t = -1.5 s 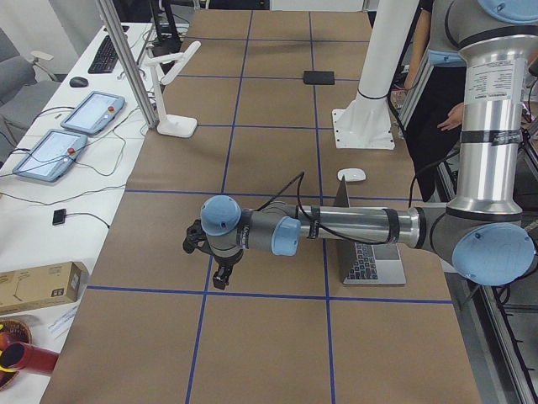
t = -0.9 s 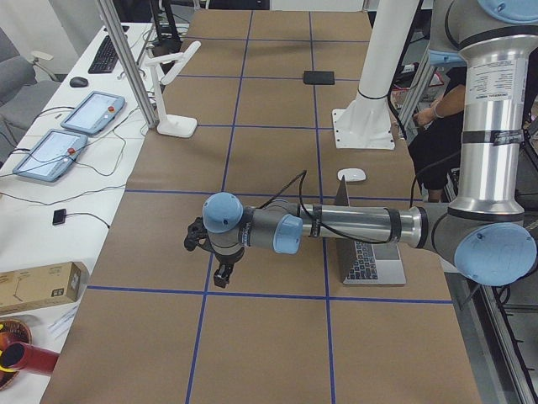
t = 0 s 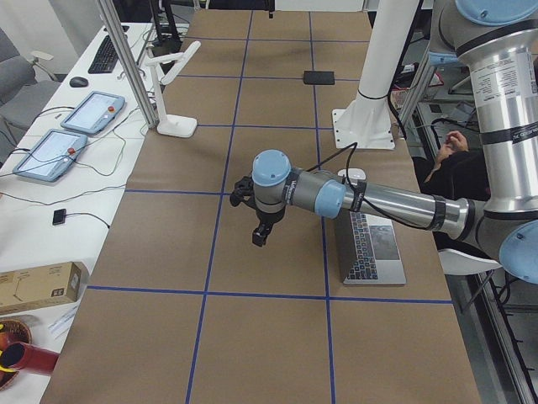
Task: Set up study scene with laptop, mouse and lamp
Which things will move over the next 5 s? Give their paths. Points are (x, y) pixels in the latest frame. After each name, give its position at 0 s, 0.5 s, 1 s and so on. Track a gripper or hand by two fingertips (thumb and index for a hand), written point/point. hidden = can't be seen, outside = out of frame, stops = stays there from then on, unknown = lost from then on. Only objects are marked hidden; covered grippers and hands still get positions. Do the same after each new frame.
robot's left gripper: (263, 242)/(277, 219) (288, 221)/(305, 200) (305, 202)/(324, 184) (317, 193)/(338, 177) (320, 188)/(342, 174) (325, 185)/(348, 173) (327, 185)/(350, 174) (327, 190)/(351, 181) (329, 195)/(351, 189) (331, 197)/(350, 193) (332, 196)/(346, 193)
robot's right gripper: (271, 17)/(266, 10) (283, 21)/(278, 15) (292, 28)/(287, 22) stops

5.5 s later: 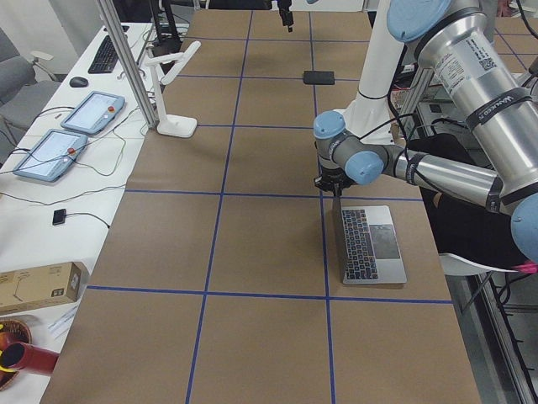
grey open laptop: (364, 240) (361, 239) (357, 237) (353, 236) (345, 235) (332, 227) (309, 208) (286, 191) (265, 177) (253, 167) (246, 162)
robot's left gripper: (334, 194)/(341, 193) (335, 194)/(336, 194) (332, 193)/(334, 193) (324, 193)/(326, 193) (318, 191)/(320, 191) (308, 183)/(309, 183) (286, 164)/(288, 164) (264, 142)/(265, 142) (245, 129)/(247, 129) (233, 117)/(234, 117) (227, 109)/(228, 110)

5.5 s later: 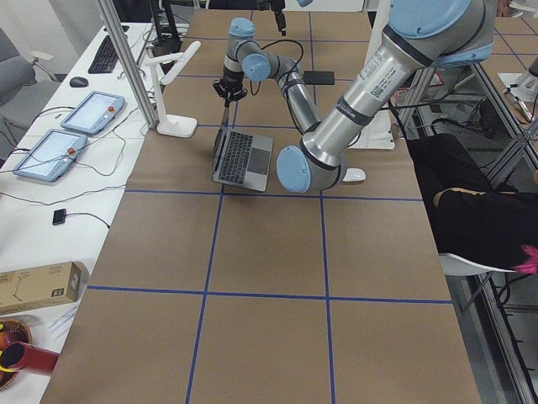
robot's left gripper: (226, 105)/(227, 106) (224, 107)/(225, 107) (220, 111)/(221, 111) (218, 109)/(223, 111) (214, 101)/(230, 107) (223, 109)/(244, 112) (248, 123)/(268, 116) (275, 145)/(291, 130) (282, 156)/(293, 139) stops
robot's right gripper: (284, 35)/(281, 31) (284, 36)/(281, 31) (284, 36)/(281, 31) (284, 36)/(281, 32) (283, 36)/(280, 32) (284, 38)/(281, 35) (293, 47)/(289, 44) (301, 49)/(298, 45) (306, 60)/(304, 56) (309, 65)/(308, 61) (318, 70)/(317, 65)

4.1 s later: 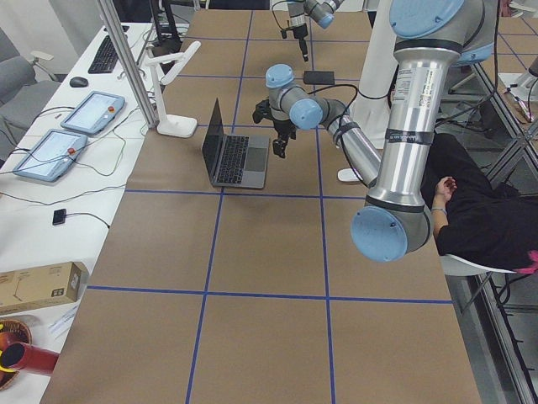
hand on the right: outside outside outside outside (535, 160)/(536, 151) (535, 136)/(534, 127) (535, 129)/(532, 120) (535, 133)/(533, 124) (536, 144)/(535, 136) (534, 149)/(532, 142) (525, 143)/(518, 137)
robot's right gripper: (306, 61)/(305, 57) (310, 66)/(309, 62) (319, 70)/(317, 65) (321, 71)/(320, 67) stops

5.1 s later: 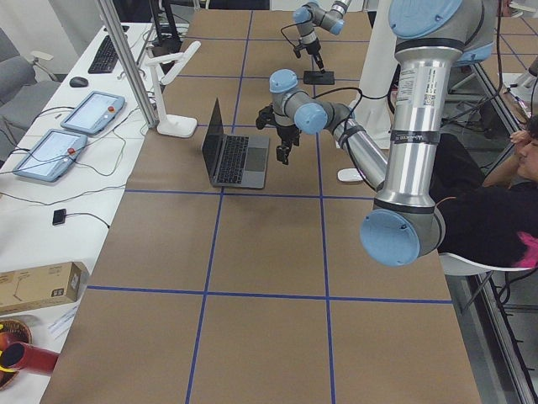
black mouse pad: (319, 77) (319, 77) (319, 77) (319, 77) (319, 77) (315, 76) (309, 73) (303, 70) (293, 67) (276, 61) (259, 58)
hand on the right: (523, 141)/(514, 136) (508, 136)/(500, 132) (494, 130)/(486, 129) (493, 131)/(485, 128) (501, 136)/(493, 130) (504, 137)/(496, 130) stops
robot's right gripper: (324, 73)/(322, 70) (324, 72)/(323, 70) (324, 72)/(323, 69) (324, 72)/(323, 70) (324, 71)/(323, 71) (323, 71)/(323, 71) (321, 69)/(321, 69) (311, 62)/(311, 62) (298, 53)/(298, 52) (281, 45)/(281, 44) (266, 50)/(265, 49)

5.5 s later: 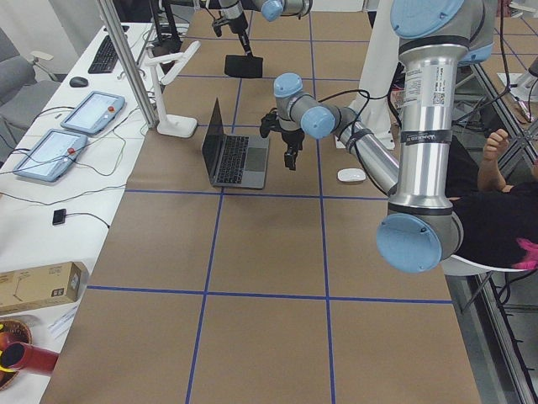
black mouse pad: (244, 66) (251, 93) (253, 104) stops
hand on the right: (506, 138)/(499, 133) (508, 145)/(502, 141) (510, 149)/(505, 146) (513, 151)/(508, 148) (515, 153)/(510, 151) (517, 153)/(512, 150) (518, 152)/(513, 149) (520, 152)/(515, 150) (522, 154)/(516, 152) (524, 153)/(519, 151) (526, 153)/(521, 150)
robot's left gripper: (293, 169)/(300, 151) (293, 170)/(299, 152) (294, 172)/(299, 153) (299, 169)/(301, 150) (318, 165)/(316, 147) (338, 167)/(334, 150) (349, 174)/(346, 158) (351, 175)/(349, 160) (351, 177)/(350, 161) (350, 178)/(350, 162) (349, 181)/(349, 165)
robot's right gripper: (251, 57)/(251, 57) (250, 57)/(250, 56) (251, 58)/(249, 50) (251, 58)/(246, 50) (250, 51)/(245, 43) (254, 44)/(249, 37) (255, 40)/(251, 33) (256, 39)/(251, 33) (256, 40)/(251, 33) (257, 42)/(252, 35) (258, 44)/(253, 37)

